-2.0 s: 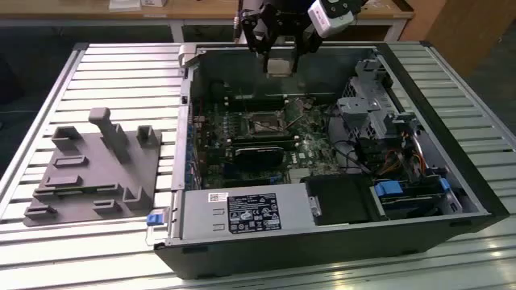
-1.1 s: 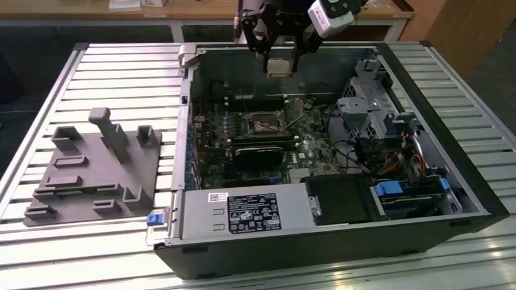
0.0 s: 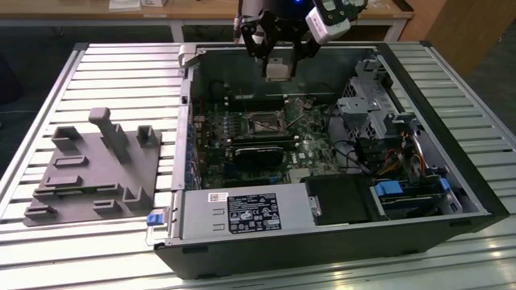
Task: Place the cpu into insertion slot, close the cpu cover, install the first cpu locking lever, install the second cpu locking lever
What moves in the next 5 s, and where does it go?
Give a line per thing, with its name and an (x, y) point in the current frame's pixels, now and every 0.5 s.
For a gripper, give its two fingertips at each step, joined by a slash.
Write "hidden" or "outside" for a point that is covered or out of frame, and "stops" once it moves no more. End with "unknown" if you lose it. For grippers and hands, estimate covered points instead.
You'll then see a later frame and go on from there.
silver CPU chip: (278, 72) (277, 77) (276, 80) (274, 82) (271, 84) (270, 88) (270, 91) (269, 93) stops
gripper: (288, 82)/(265, 82) (287, 85)/(265, 86) (286, 88)/(264, 88) (284, 90)/(262, 90) (282, 92)/(260, 93) (280, 95)/(259, 96) (279, 98)/(258, 98) (279, 100)/(258, 98) (280, 102)/(259, 99) stops

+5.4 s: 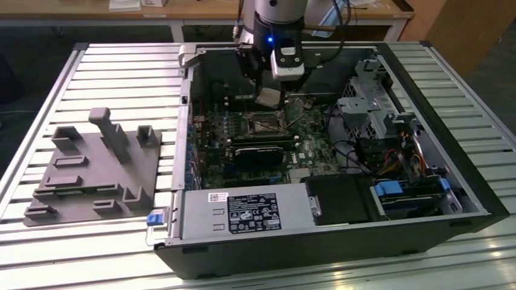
gripper: (280, 106)/(261, 100) (280, 108)/(261, 100) (280, 110)/(262, 101) (280, 111)/(263, 101) (280, 113)/(264, 102) (279, 114)/(265, 102) (279, 116)/(266, 103) (279, 117)/(267, 104) (279, 118)/(268, 104) stops

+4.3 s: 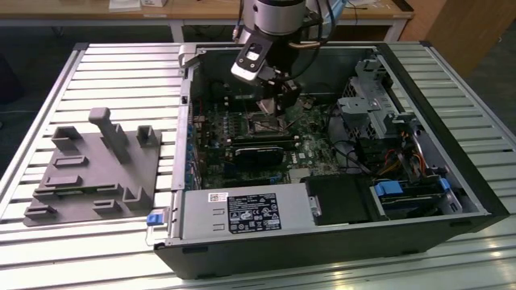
silver CPU chip: (271, 106) (271, 106) (271, 107) (271, 108) (270, 109) (270, 110) (269, 112) (269, 114) stops

